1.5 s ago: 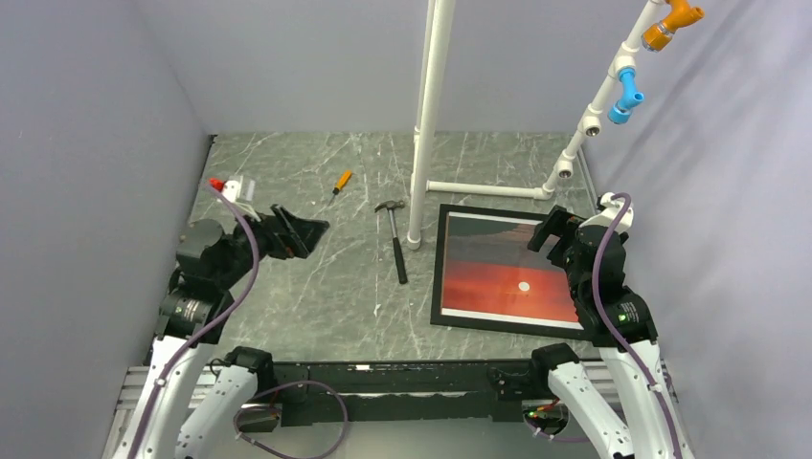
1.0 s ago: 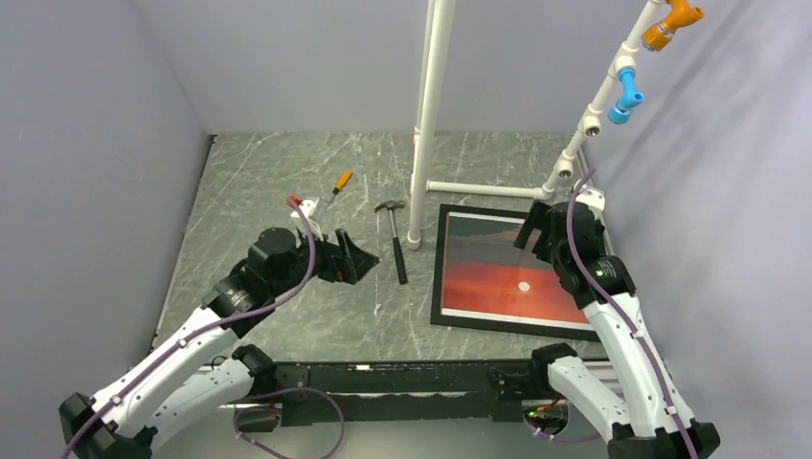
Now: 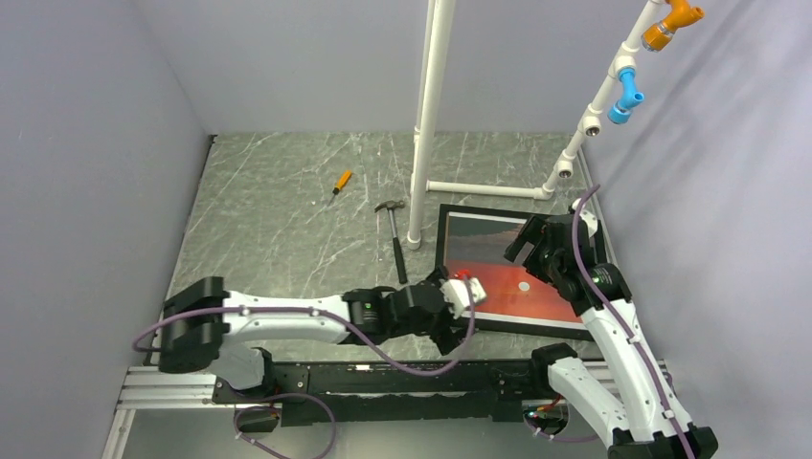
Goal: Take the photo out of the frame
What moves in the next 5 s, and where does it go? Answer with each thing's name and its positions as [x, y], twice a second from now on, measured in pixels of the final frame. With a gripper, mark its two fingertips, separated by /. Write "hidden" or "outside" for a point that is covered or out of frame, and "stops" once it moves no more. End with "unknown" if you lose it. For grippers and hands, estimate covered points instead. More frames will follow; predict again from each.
robot's left gripper: [448, 296]/[467, 332] [466, 304]/[471, 337] [473, 312]/[475, 327] [474, 318]/[474, 325] [472, 317]/[472, 318] [431, 268]/[455, 287] [416, 280]/[436, 282] [424, 281]/[443, 283] [437, 282]/[438, 282] [429, 280]/[430, 280] [428, 283]/[429, 283]
robot's right gripper: [510, 249]/[544, 269] [563, 230]/[596, 257] [545, 239]/[580, 265] [534, 245]/[566, 272] [572, 257]/[596, 291] [507, 249]/[540, 268] [487, 256]/[514, 264] [480, 265]/[502, 271] [475, 276]/[493, 280] [436, 313]/[466, 305] [414, 333]/[445, 308]

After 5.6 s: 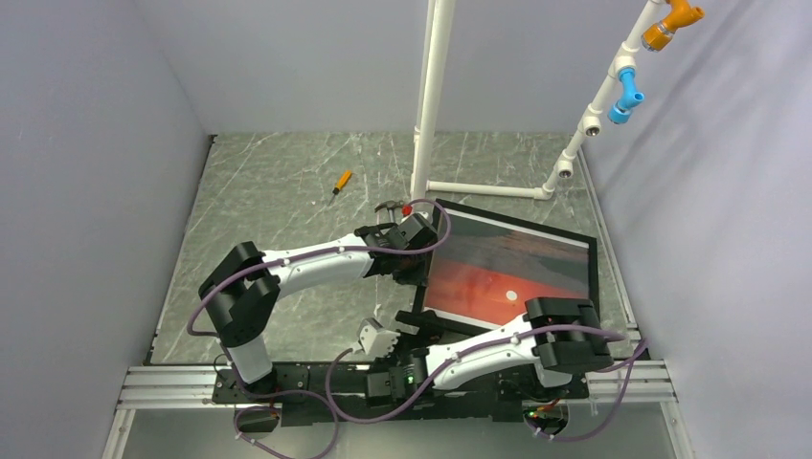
black picture frame with sunset photo: [510, 275] [511, 275] [510, 273] [499, 262] [487, 250] [480, 239] [488, 224] [478, 204] [480, 205] [490, 212] [495, 216]
robot's left gripper: [423, 283]/[425, 283] [425, 283]/[426, 283] [431, 271]/[432, 271] [403, 242]/[426, 243] [333, 244]/[358, 245] [342, 253]/[368, 254] [365, 248]/[392, 252] [374, 249]/[400, 254] [382, 257]/[408, 262] [379, 299]/[406, 287] [398, 309]/[415, 290]
robot's right gripper: [415, 338]/[430, 310] [429, 320]/[437, 299] [438, 308]/[441, 301] [438, 298]/[443, 292] [430, 264]/[439, 257] [424, 229]/[436, 223] [475, 194]/[490, 191] [497, 130]/[510, 131] [537, 146]/[548, 151] [559, 197]/[566, 204] [567, 228]/[573, 235]

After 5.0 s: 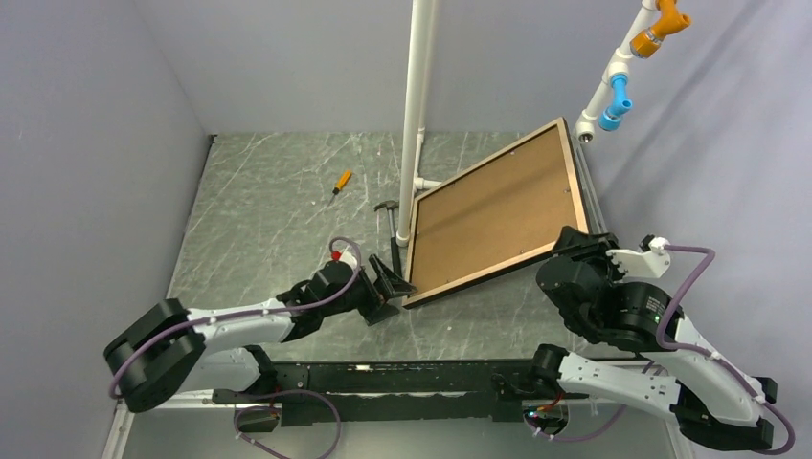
black picture frame with sunset photo: [495, 216] [497, 226] [499, 232] [499, 238] [500, 244] [499, 255] [495, 264] stops
robot's left gripper: [398, 309]/[415, 289] [400, 307]/[419, 292] [396, 306]/[421, 297] [393, 308]/[420, 299] [394, 306]/[422, 297] [399, 286]/[430, 286] [383, 279]/[416, 282] [354, 289]/[386, 289] [345, 295]/[377, 294] [341, 298]/[373, 296] [342, 302]/[374, 301]
robot's right gripper: [567, 228]/[573, 235] [570, 259]/[575, 267] [572, 273]/[575, 280] [566, 280]/[573, 296] [555, 280]/[576, 309] [549, 281]/[577, 306] [483, 263]/[525, 270] [410, 268]/[436, 264] [403, 289]/[419, 286] [400, 289]/[412, 287] [413, 306]/[419, 304]

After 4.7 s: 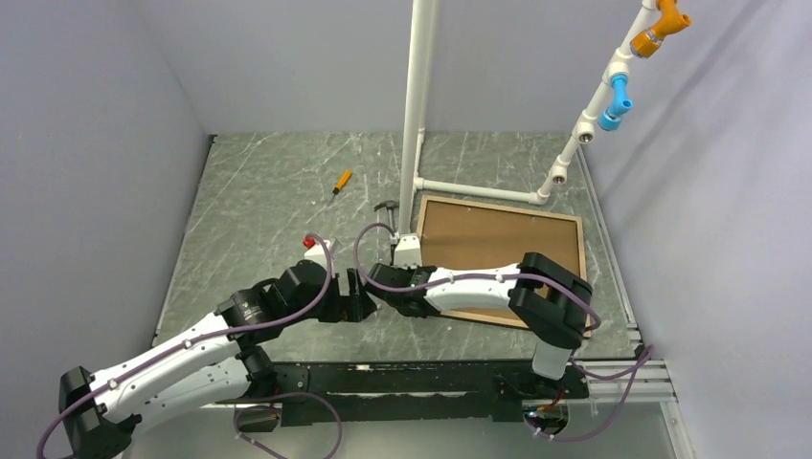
orange-handled screwdriver: [339, 186] [339, 186] [339, 186] [339, 186] [339, 186] [339, 186] [339, 186] hidden [351, 255] [396, 293] [410, 310]
robot's left gripper: [342, 304]/[374, 304] [341, 296]/[374, 294] [314, 259]/[345, 245] [310, 200]/[340, 197] [308, 191]/[334, 193] [319, 201]/[338, 203] [334, 201]/[334, 201] [325, 244]/[325, 244] [341, 285]/[341, 285] [397, 320]/[397, 320] [410, 329]/[410, 329]
robot's right gripper: [405, 290]/[412, 289] [410, 313]/[426, 308] [425, 262]/[462, 257] [443, 265]/[476, 261] [448, 259]/[482, 256] [453, 257]/[487, 256] [441, 272]/[472, 269] [436, 285]/[465, 282] [429, 272]/[458, 270] [418, 284]/[437, 277] [418, 301]/[430, 296]

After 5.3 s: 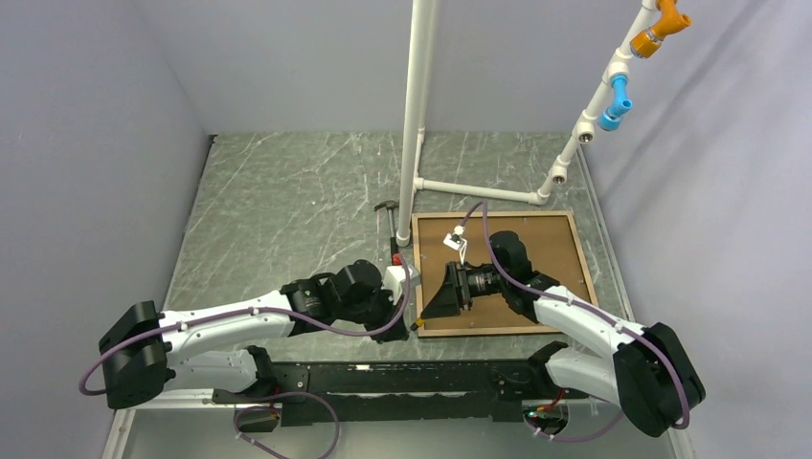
orange-handled screwdriver: [420, 321] [426, 324] hidden hidden [443, 256] hidden hidden hidden hidden hidden hidden
robot's left gripper: [408, 336]/[408, 336] [403, 342]/[403, 342] [397, 330]/[402, 335] [377, 297]/[401, 299] [407, 311]/[414, 311] [405, 310]/[419, 310] [413, 308]/[423, 308] stops
robot's right gripper: [421, 315]/[425, 310] [412, 331]/[413, 327] [410, 323]/[411, 321] [440, 277]/[444, 275] [440, 259]/[444, 258] [432, 254]/[437, 252] [429, 258]/[433, 257] [428, 255]/[432, 254] [428, 257]/[432, 256] [427, 257]/[431, 256] [427, 246]/[432, 245]

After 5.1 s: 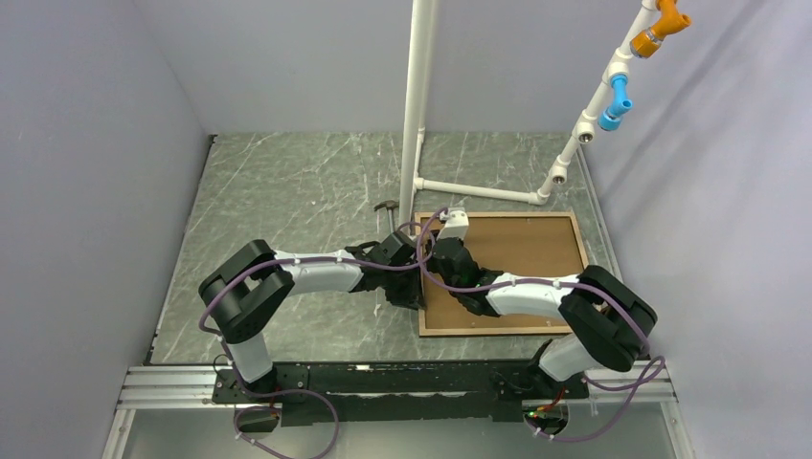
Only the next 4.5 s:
orange-handled screwdriver: hidden hidden hidden hidden [494, 220] [489, 217] [480, 218] [479, 210] [508, 204] [557, 212]
robot's left gripper: [418, 308]/[424, 308] [417, 308]/[425, 308] [411, 290]/[432, 291] [412, 285]/[428, 286] [413, 286]/[423, 287] [417, 286]/[424, 287] [417, 287]/[424, 287] [418, 287]/[424, 287] [412, 288]/[429, 290] [410, 294]/[428, 299]
robot's right gripper: [428, 244]/[433, 244] [450, 235]/[455, 235] [480, 241]/[485, 242] [497, 228]/[500, 231] [493, 215]/[496, 217] [489, 213]/[491, 215] [481, 212]/[483, 215] [470, 216]/[473, 218] [506, 183]/[510, 185] [560, 216]/[562, 219]

